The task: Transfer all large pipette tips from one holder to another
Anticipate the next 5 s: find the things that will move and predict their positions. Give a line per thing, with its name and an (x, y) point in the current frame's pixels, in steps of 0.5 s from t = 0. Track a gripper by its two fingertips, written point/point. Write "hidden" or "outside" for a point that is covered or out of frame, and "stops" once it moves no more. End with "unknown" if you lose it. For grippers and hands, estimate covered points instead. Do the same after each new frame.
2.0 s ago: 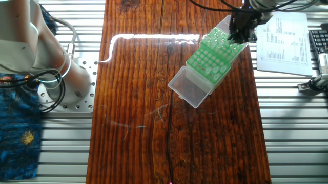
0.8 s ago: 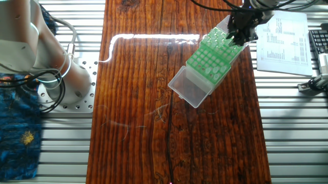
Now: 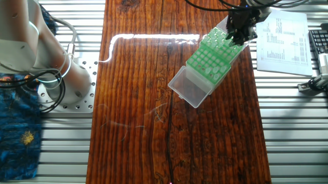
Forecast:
gripper: (228, 40)/(230, 45) (229, 40)/(231, 45) (228, 40)/(231, 45) (230, 39)/(232, 43) (234, 35)/(237, 39) (233, 33)/(237, 37) (234, 33)/(237, 37) (231, 33)/(235, 37) (217, 34)/(221, 38) (215, 36)/(219, 40) (213, 40)/(217, 44)

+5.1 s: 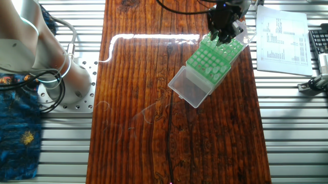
large clear pipette tip: (211, 51) (211, 51) (211, 51) (211, 51) (211, 51) (211, 50) (211, 50) (210, 49) (211, 46) (216, 42) (225, 37)
gripper: (214, 41)/(218, 45) (213, 42)/(217, 46) (212, 41)/(216, 45) (212, 42)/(216, 46) (212, 44)/(215, 47) (212, 44)/(215, 47) (213, 44)/(215, 46) (213, 41)/(215, 43) (216, 36)/(217, 38) (222, 33)/(224, 35) (230, 26)/(232, 28)

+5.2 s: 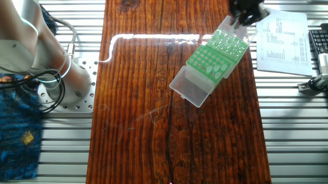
large clear pipette tip: (229, 35) (233, 30) (224, 34) (219, 38) (218, 40) (212, 45) (207, 47) (207, 50) (208, 51) stops
gripper: (235, 24)/(237, 26) (236, 18)/(238, 20) (228, 20)/(230, 22) (222, 24)/(224, 26) (222, 25)/(225, 27) (210, 33)/(212, 34) (208, 33)/(211, 35) (210, 36)/(212, 38) (210, 37)/(213, 39) (209, 38)/(212, 39) (207, 38)/(210, 40)

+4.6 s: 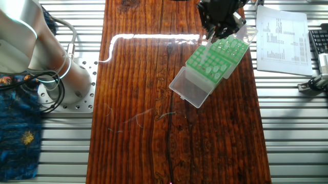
large clear pipette tip: (206, 52) (206, 53) (205, 54) (205, 54) (203, 60) (199, 68) stops
gripper: (209, 38)/(211, 39) (207, 39)/(210, 40) (208, 41)/(210, 42) (208, 42)/(210, 44) (206, 42)/(212, 46) (208, 42)/(214, 45) (215, 40)/(220, 44) (222, 35)/(227, 39) (224, 31)/(228, 35) (213, 34)/(217, 38) (212, 38)/(216, 42)

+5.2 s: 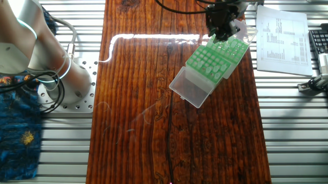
large clear pipette tip: (208, 47) (208, 47) (208, 47) (208, 47) (208, 47) (208, 47) (208, 47) (208, 47) (208, 45) (211, 42) (217, 40)
gripper: (210, 38)/(214, 42) (210, 40)/(214, 44) (209, 38)/(214, 45) (207, 39)/(215, 47) (209, 41)/(213, 45) (209, 42)/(213, 46) (210, 43)/(212, 44) (210, 39)/(212, 41) (211, 35)/(212, 37) (218, 33)/(219, 35) (226, 25)/(228, 27)

